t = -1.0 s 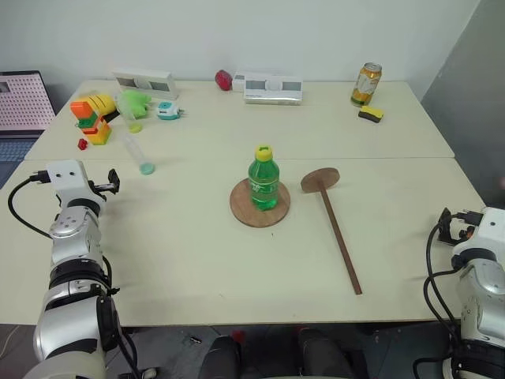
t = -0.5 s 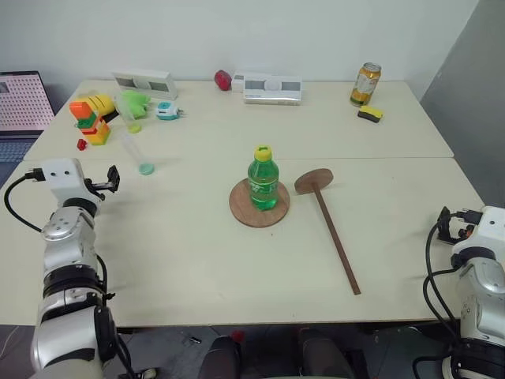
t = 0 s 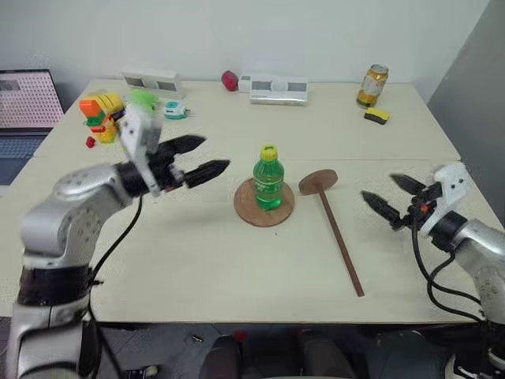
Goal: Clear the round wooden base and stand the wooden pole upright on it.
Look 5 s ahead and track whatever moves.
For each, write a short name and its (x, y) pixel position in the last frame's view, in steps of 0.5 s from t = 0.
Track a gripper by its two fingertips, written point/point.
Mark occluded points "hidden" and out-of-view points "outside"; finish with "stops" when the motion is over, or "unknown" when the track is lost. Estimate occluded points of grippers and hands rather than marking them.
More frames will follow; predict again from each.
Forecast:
green plastic soda bottle: (264, 179) (264, 179) (256, 176) (247, 173) (181, 159) (78, 163) (91, 155) (86, 156) stops
left gripper: (206, 139)/(230, 162) (263, 138)/(279, 168) (256, 137)/(270, 160) (249, 136)/(261, 151) (167, 124)/(182, 129) (43, 135)/(60, 129) (57, 126)/(73, 120) (42, 114)/(76, 107) (40, 90)/(86, 89) (229, 153)/(247, 185) (252, 197)/(264, 234)
right gripper: (361, 191)/(389, 175) (316, 179)/(342, 147) (315, 176)/(341, 144) (314, 173)/(340, 141) (290, 172)/(310, 136) (267, 180)/(277, 141) (275, 172)/(291, 134) (280, 168)/(299, 132) (291, 169)/(310, 140) (324, 191)/(342, 174) (325, 216)/(335, 208)

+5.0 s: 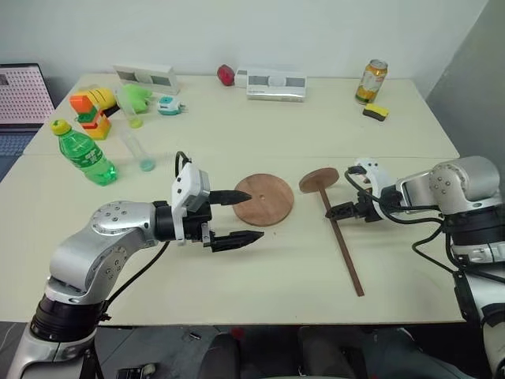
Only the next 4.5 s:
wooden pole with disc top: (331, 212) (341, 211) (316, 167) (283, 113) (271, 90) (265, 105) (268, 119) (267, 123) (258, 133) (259, 136)
left gripper: (252, 197)/(264, 234) (253, 197)/(267, 235) (246, 201)/(264, 234) (238, 205)/(260, 234) (219, 213)/(249, 233) (219, 211)/(249, 232) (216, 209)/(246, 230) (213, 206)/(243, 226) stops
right gripper: (325, 216)/(335, 208) (312, 209)/(320, 205) (291, 168)/(294, 165) (262, 118)/(264, 114) (255, 90)/(263, 87) (248, 103)/(256, 101) (253, 117)/(261, 115) (251, 122)/(259, 118) (244, 146)/(253, 142) (252, 192)/(262, 186)

